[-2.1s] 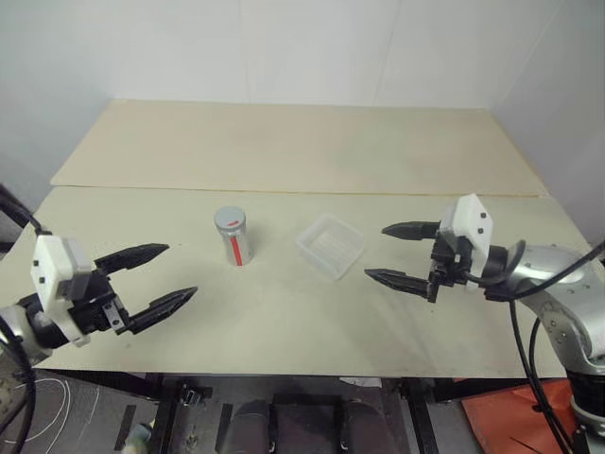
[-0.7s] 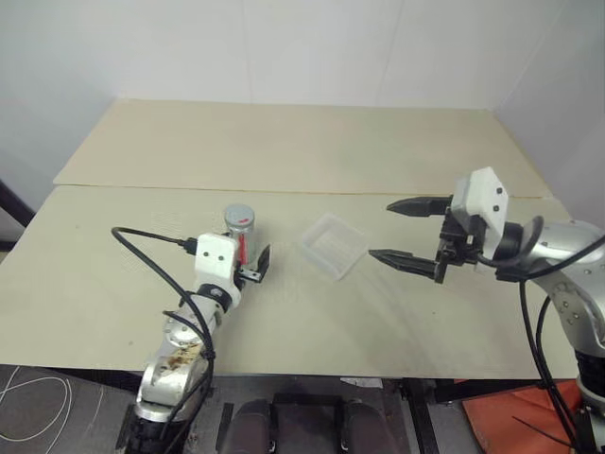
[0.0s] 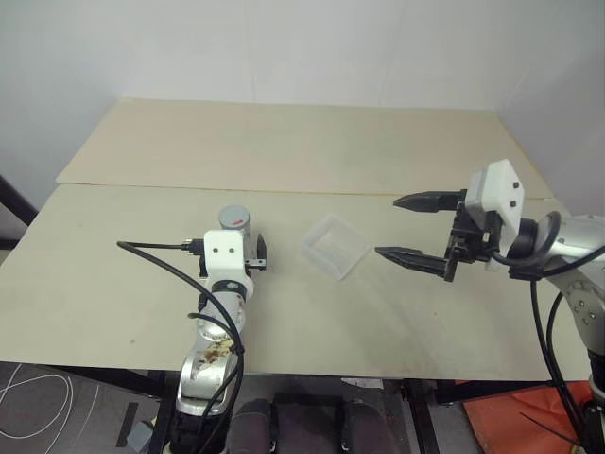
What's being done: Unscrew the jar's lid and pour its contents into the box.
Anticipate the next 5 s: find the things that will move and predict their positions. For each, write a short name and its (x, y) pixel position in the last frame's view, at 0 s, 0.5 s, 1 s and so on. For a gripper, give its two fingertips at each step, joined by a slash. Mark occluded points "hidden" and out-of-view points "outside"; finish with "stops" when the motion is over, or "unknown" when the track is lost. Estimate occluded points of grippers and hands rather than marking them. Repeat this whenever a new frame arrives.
silver jar with red stripe: (237, 239) (238, 239) (239, 235) (235, 223) (265, 222) (291, 230) (291, 233) (290, 248) (283, 238) (283, 234) (284, 233)
gray lid with red mark: (234, 218) (234, 217) (236, 213) (230, 200) (259, 194) (289, 200) (289, 204) (288, 220) (280, 209) (281, 204) (282, 203)
left gripper: (210, 233)/(260, 233) (215, 228)/(257, 227) (223, 221)/(253, 221) (225, 205)/(249, 213) (272, 201)/(282, 226) (302, 208)/(307, 235) (303, 211)/(308, 240) (305, 226)/(305, 258) (297, 216)/(299, 246) (297, 210)/(300, 240) (298, 209)/(301, 239)
right gripper: (392, 203)/(374, 249) (401, 199)/(381, 245) (396, 201)/(378, 247) (362, 183)/(344, 232) (291, 161)/(278, 210) (275, 170)/(261, 216) (274, 185)/(266, 222) (270, 201)/(277, 243) (287, 180)/(293, 227) (281, 168)/(276, 216) (260, 169)/(246, 214)

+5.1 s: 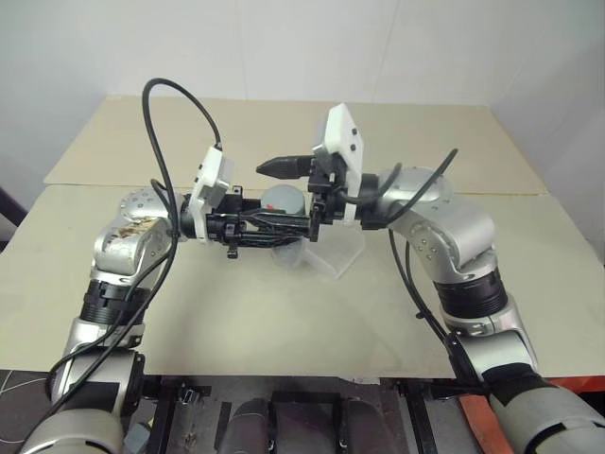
gray lid with red mark: (283, 202) (278, 201) (274, 200) (276, 199) (279, 197) (276, 192) (275, 195) stops
right gripper: (256, 169)/(240, 214) (288, 164)/(270, 206) (328, 157)/(308, 195) (309, 163)/(289, 203) (267, 166)/(246, 210) (283, 160)/(263, 206) (308, 150)/(286, 194) (273, 166)/(253, 212) (274, 172)/(255, 218) (290, 180)/(271, 225) (285, 178)/(267, 225)

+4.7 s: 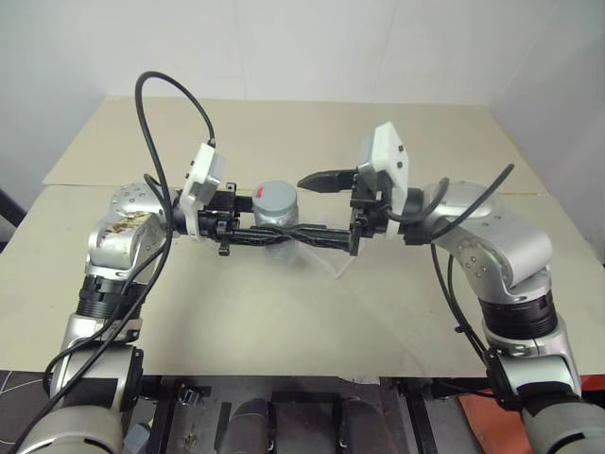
silver jar with red stripe: (278, 228) (278, 228) (278, 228) (278, 228) (260, 206) (274, 177) (336, 178) (357, 183) (316, 151) (264, 169) (296, 159)
gray lid with red mark: (274, 198) (274, 198) (275, 199) (285, 173) (403, 211) (409, 258) (413, 258) stops
left gripper: (290, 207)/(293, 236) (290, 207)/(293, 236) (290, 207)/(293, 236) (290, 208)/(294, 237) (268, 188)/(278, 211) (276, 164)/(292, 180) (345, 179)/(354, 184) (368, 189)/(375, 190) (315, 143)/(332, 154) (253, 157)/(278, 165) (306, 146)/(318, 162)
right gripper: (297, 184)/(277, 230) (277, 173)/(261, 222) (268, 182)/(251, 225) (279, 157)/(261, 192) (394, 204)/(383, 215) (400, 243)/(385, 256) (379, 224)/(360, 246) (371, 221)/(350, 247) (372, 223)/(352, 250) (369, 226)/(349, 252) (366, 225)/(347, 252)

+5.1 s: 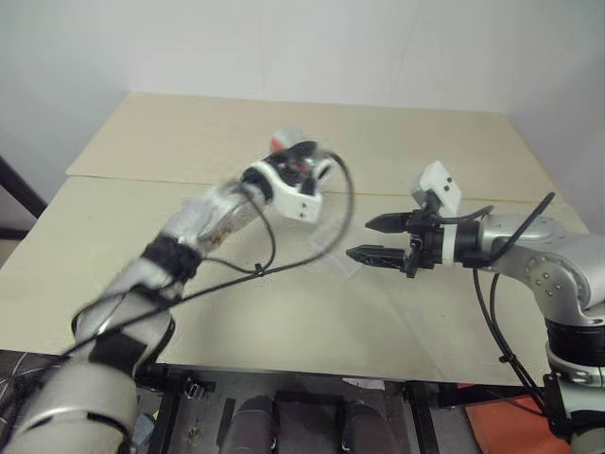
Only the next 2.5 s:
silver jar with red stripe: (302, 157) (347, 179) (328, 156) (273, 180) (270, 219) (266, 220)
left gripper: (317, 144)/(326, 161) (359, 183)/(365, 186) (348, 154)/(342, 160) (263, 167)/(287, 177) (250, 210)/(275, 222) (202, 232)/(228, 266)
right gripper: (365, 225)/(346, 252) (372, 218)/(351, 244) (372, 218)/(350, 245) (369, 217)/(348, 244) (370, 217)/(349, 244) (378, 225)/(357, 252)

